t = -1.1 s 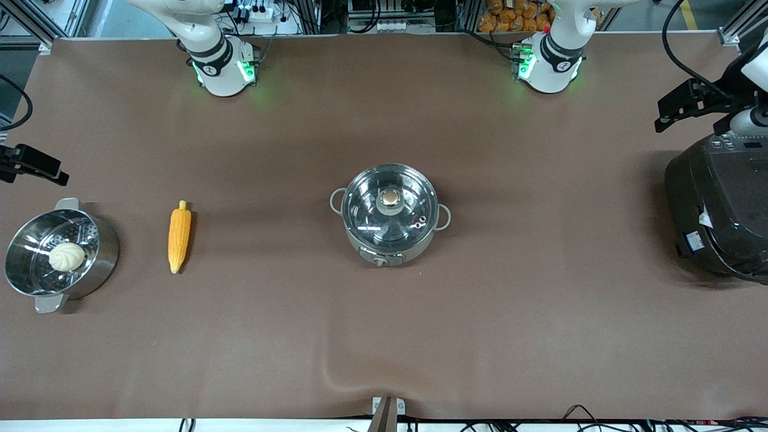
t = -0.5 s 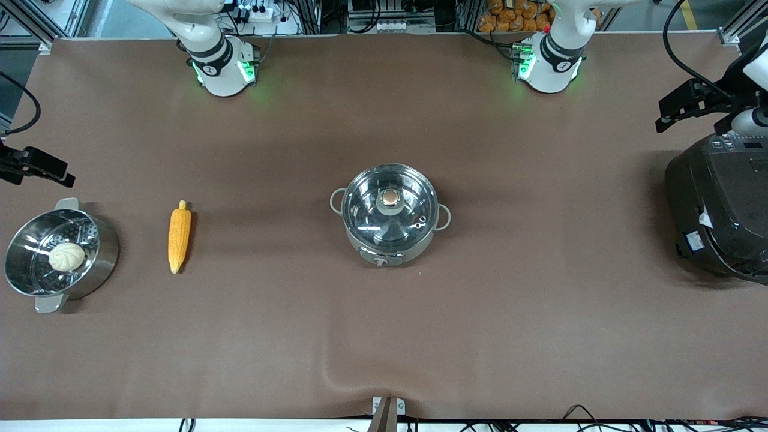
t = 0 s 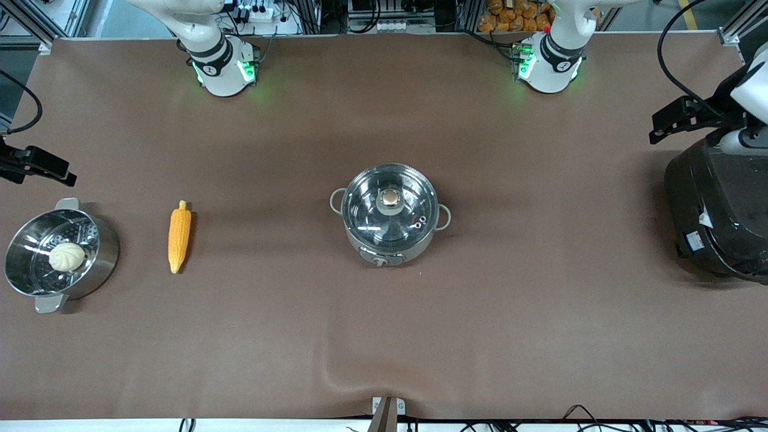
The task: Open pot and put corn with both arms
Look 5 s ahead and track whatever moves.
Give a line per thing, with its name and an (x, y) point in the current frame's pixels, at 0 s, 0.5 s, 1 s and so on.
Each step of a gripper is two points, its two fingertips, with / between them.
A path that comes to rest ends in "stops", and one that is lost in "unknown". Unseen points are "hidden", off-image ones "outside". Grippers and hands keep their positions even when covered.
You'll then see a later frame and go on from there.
yellow corn cob: (179, 238) (179, 238) (179, 238) (179, 238) (179, 238) (179, 238) (182, 239) (187, 242) (237, 233) (330, 211) (378, 207)
glass pot lid with knob: (390, 205) (390, 205) (390, 205) (390, 205) (390, 205) (390, 205) (396, 208) (406, 212) (451, 225) (531, 247) (537, 252)
robot's left gripper: (653, 140)/(705, 141) (614, 162)/(662, 165) (542, 186)/(587, 184) (444, 195)/(484, 190) (386, 195)/(424, 191) (376, 201)/(411, 196) (378, 203)/(399, 198) (380, 203)/(398, 199) (449, 222)/(468, 212) (547, 258)/(562, 245) (538, 255)/(553, 244)
robot's right gripper: (25, 179)/(72, 182) (30, 179)/(77, 181) (35, 180)/(81, 182) (93, 214)/(132, 215) (141, 233)/(174, 234) (161, 240)/(191, 240) (165, 241)/(188, 241) (173, 243)/(187, 243) (214, 248)/(227, 247) (322, 220)/(334, 221) (377, 207)/(389, 209)

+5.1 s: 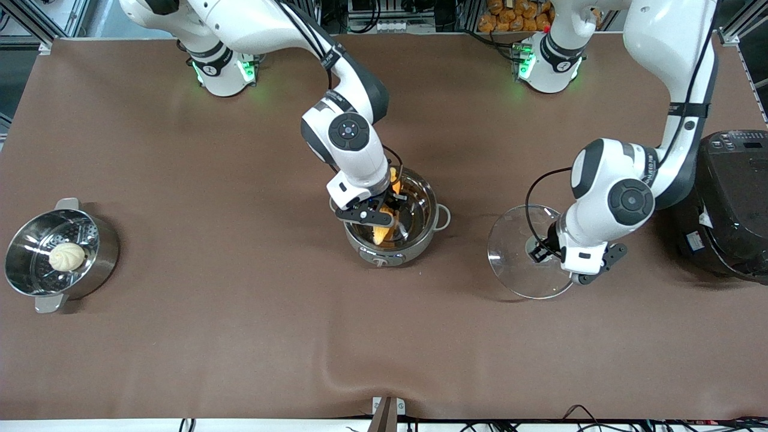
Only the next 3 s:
robot's left gripper: (535, 254)/(549, 243) (536, 256)/(549, 245) (536, 261)/(554, 247) (555, 253)/(585, 235) (607, 215)/(647, 202) (653, 174)/(703, 168) (657, 123)/(710, 127)
robot's right gripper: (377, 210)/(393, 212) (347, 209)/(381, 215) (258, 229)/(297, 237) (133, 242)/(176, 246) (55, 192)/(106, 195) (48, 180)/(96, 182) (41, 169)/(90, 170)

